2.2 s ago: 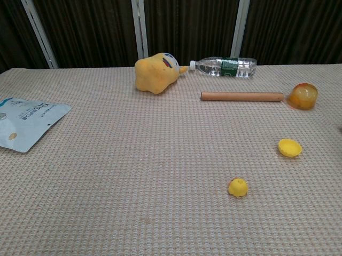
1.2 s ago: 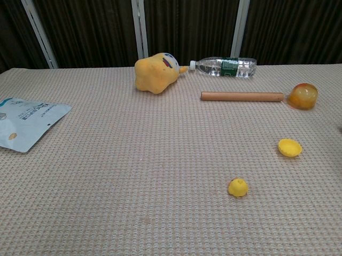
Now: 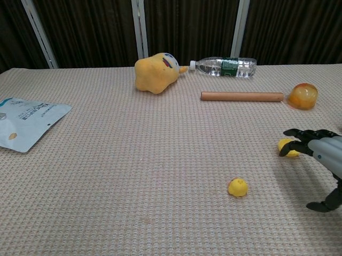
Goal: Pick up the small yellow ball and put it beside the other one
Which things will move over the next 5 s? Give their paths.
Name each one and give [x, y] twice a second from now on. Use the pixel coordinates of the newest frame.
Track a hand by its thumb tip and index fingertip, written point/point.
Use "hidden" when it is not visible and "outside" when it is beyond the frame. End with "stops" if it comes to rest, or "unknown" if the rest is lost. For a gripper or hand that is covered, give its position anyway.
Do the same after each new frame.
five-fingered robot hand: [307, 206]/[280, 155] [288, 207]/[265, 164] [277, 206]/[256, 168] [272, 202]/[252, 166] [268, 198]/[250, 162] [266, 197]/[247, 161] [254, 200]/[236, 166] [252, 200]/[240, 173] [246, 197]/[237, 176] [244, 195]/[237, 178] [245, 191]/[238, 174]

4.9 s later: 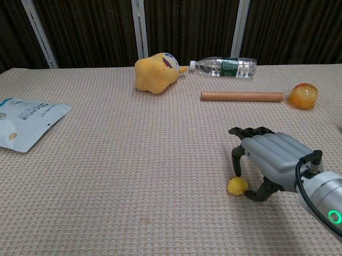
small yellow ball: [237, 186] [237, 177] [250, 150] [269, 138] [281, 137] [280, 142] [277, 144] [281, 143] [290, 142] [293, 145] [292, 147]
five-fingered robot hand: [245, 193]/[238, 175] [245, 184]/[238, 167] [257, 157]/[251, 141] [276, 145]/[271, 129] [288, 143]/[283, 128] [287, 148]/[282, 133] [284, 151]/[279, 135] [288, 149]/[283, 135] [296, 148]/[292, 133] [300, 151]/[295, 136] [298, 153]/[292, 138]

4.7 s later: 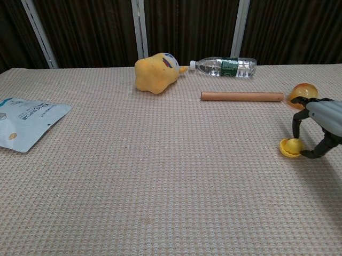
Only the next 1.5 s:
five-fingered robot hand: [301, 153]/[296, 138] [297, 154]/[290, 138] [298, 157]/[285, 129] [341, 104]/[316, 67]

